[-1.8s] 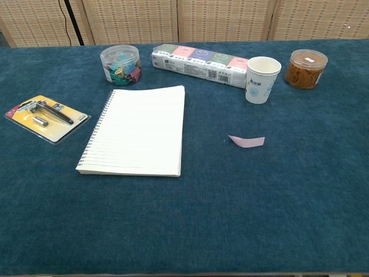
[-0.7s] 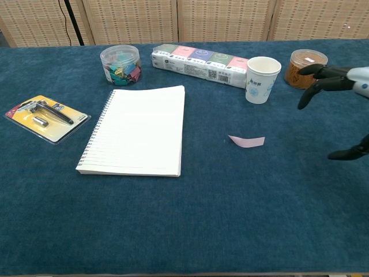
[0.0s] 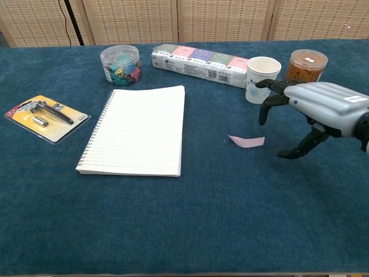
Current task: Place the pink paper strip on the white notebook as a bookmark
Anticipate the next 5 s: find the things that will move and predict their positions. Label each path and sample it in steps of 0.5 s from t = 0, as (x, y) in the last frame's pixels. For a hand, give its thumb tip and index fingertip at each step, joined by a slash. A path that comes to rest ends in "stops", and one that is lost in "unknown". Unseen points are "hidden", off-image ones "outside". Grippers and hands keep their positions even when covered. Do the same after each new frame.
pink paper strip: (248, 142) (248, 142) (248, 142) (248, 142) (247, 142) (243, 139) (223, 123) (182, 118) (155, 137) (142, 149) (141, 153)
right robot hand: (278, 155)/(261, 123) (266, 150)/(254, 128) (258, 147)/(250, 134) (254, 146)/(249, 138) (250, 145)/(247, 140) (247, 139)/(244, 137) (228, 121)/(225, 120) (187, 116)/(184, 115) (159, 133)/(156, 133) (146, 145)/(144, 144) (146, 149)/(143, 148)

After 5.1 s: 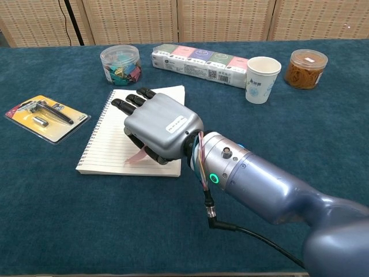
right robot hand: (146, 149)/(143, 148) (164, 156)/(120, 113) (209, 114)/(162, 52) (297, 90)/(275, 25) (363, 85)/(368, 26) outside outside outside outside outside outside
left robot hand: outside outside outside outside outside (10, 164)/(70, 109) (36, 175)/(90, 124) (70, 182)/(113, 140) (91, 193)/(132, 150) (95, 196)/(137, 152) (100, 202)/(141, 158)

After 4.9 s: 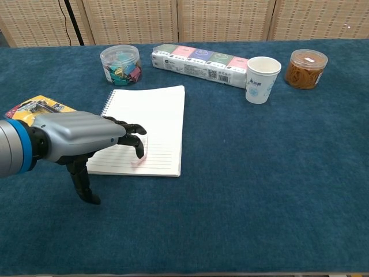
pink paper strip: (142, 152) (152, 154) (151, 156) stops
left robot hand: (99, 202)/(141, 158) (102, 203)/(145, 158) (103, 208)/(146, 164) (101, 212)/(145, 168) (102, 216)/(147, 171) (101, 216)/(146, 171) (96, 214)/(141, 169) (100, 219)/(146, 173) (101, 221)/(148, 175) (102, 220)/(149, 175) (106, 219)/(152, 173)

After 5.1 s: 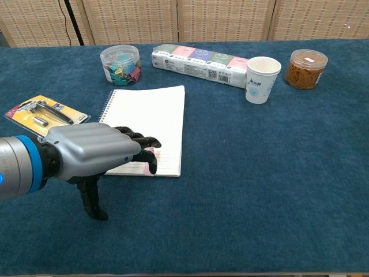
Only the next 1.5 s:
left robot hand: (107, 219)/(153, 173) (91, 199)/(135, 154) (47, 106)/(87, 58) (20, 50)/(58, 0)

